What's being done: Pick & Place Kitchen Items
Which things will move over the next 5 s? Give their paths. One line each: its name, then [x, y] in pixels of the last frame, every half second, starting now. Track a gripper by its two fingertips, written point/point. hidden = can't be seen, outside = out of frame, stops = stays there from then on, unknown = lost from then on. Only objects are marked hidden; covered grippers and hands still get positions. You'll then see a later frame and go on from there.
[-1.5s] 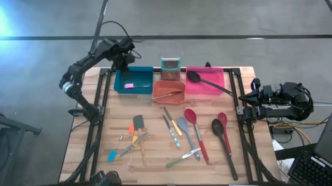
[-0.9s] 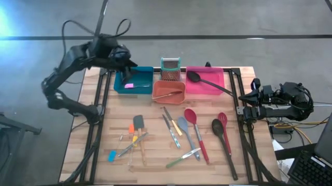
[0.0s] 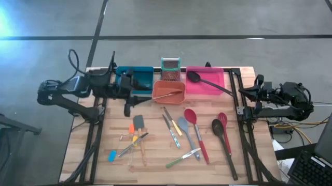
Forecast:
black slotted spoon: [225, 148] [225, 148] [225, 148] [225, 148] [225, 148] [225, 148] [225, 148] [225, 148] [225, 148] [223, 146] [216, 135]
robot's left gripper: [152, 89]/[152, 97] [143, 93]/[142, 100] [143, 101]/[143, 107] [144, 104]/[144, 111] [144, 108]/[144, 114] [143, 109]/[143, 115] [135, 108]/[135, 114] stops
robot's right gripper: [238, 91]/[238, 91] [239, 88]/[239, 88] [249, 74]/[249, 74] [210, 93]/[210, 93] [216, 119]/[216, 119] [224, 131]/[225, 131] [223, 139]/[228, 135] [222, 140]/[228, 137] [219, 142]/[224, 139] [220, 141]/[223, 140] [214, 142]/[215, 141]

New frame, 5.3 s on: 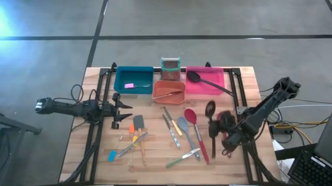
black slotted spoon: [212, 128] [226, 94] [230, 79] [227, 77] [220, 78] [212, 79] [210, 80] stops
robot's right gripper: [209, 121]/[210, 120] [221, 87]/[222, 86] [234, 67]/[236, 66] [222, 72]/[223, 71] [212, 75]/[213, 74] [207, 81]/[207, 80] [202, 78]/[202, 77] [202, 80]/[203, 79] [201, 80]/[204, 77] [204, 73]/[207, 70] [203, 77]/[207, 73]

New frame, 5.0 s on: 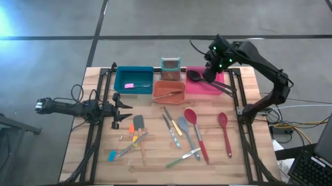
green-handled knife: [183, 158] [183, 158] [183, 158] [183, 158] [183, 158] [183, 158] [183, 158] [183, 156] [186, 148] [177, 125] [168, 97]
robot's right gripper: [203, 77]/[207, 73] [196, 96]/[198, 92] [185, 129]/[185, 125] [185, 151]/[184, 146] [182, 161]/[179, 154] [183, 163]/[180, 156] [185, 160]/[182, 154] [184, 157]/[184, 155] [189, 154]/[188, 152] [181, 128]/[180, 126] [168, 100]/[168, 98]

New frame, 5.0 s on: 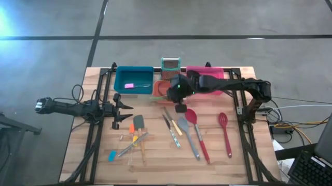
green-handled knife: [168, 97] [167, 86] [167, 90] [168, 94] [169, 96] [169, 96] [167, 98] stops
robot's left gripper: [135, 110]/[134, 116] [135, 110]/[134, 116] [135, 110]/[134, 116] [135, 110]/[134, 116] [135, 110]/[134, 116] [135, 110]/[134, 116] [135, 110]/[134, 116] [134, 108]/[134, 114] [123, 86]/[125, 92] [117, 75]/[120, 81] [116, 96]/[117, 101]
robot's right gripper: [168, 100]/[168, 98] [165, 88]/[164, 87] [164, 92]/[164, 90] [164, 96]/[164, 95] [166, 96]/[166, 95] [165, 96]/[163, 90] [171, 87]/[171, 85] [194, 79]/[194, 79] [208, 85]/[208, 85] [209, 93]/[209, 93] [207, 100]/[207, 100]

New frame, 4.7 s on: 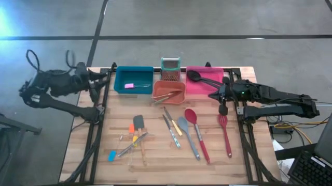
robot's left gripper: [115, 78]/[118, 84] [120, 106]/[120, 110] [111, 125]/[111, 128] [117, 141]/[117, 144] [114, 149]/[115, 151] [112, 150]/[115, 155] [111, 151]/[114, 156] [110, 151]/[113, 156] [109, 149]/[114, 155] [108, 149]/[112, 153] [110, 151]/[112, 153]

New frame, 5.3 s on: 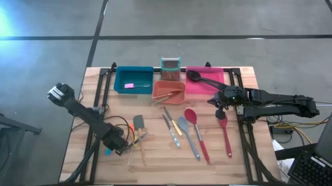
blue spatula with clear handle: [115, 144] [115, 144] [115, 144] [115, 144] [116, 144] [118, 140] [123, 129] [127, 114] [139, 87] [130, 73] [133, 75]
robot's left gripper: [112, 148]/[112, 148] [111, 147]/[112, 148] [108, 142]/[114, 148] [106, 147]/[110, 154] [107, 151]/[108, 153] [109, 152]/[109, 152] [120, 141]/[120, 141] [128, 124]/[129, 124] [140, 98]/[140, 98] [124, 82]/[124, 82] [120, 78]/[120, 79]

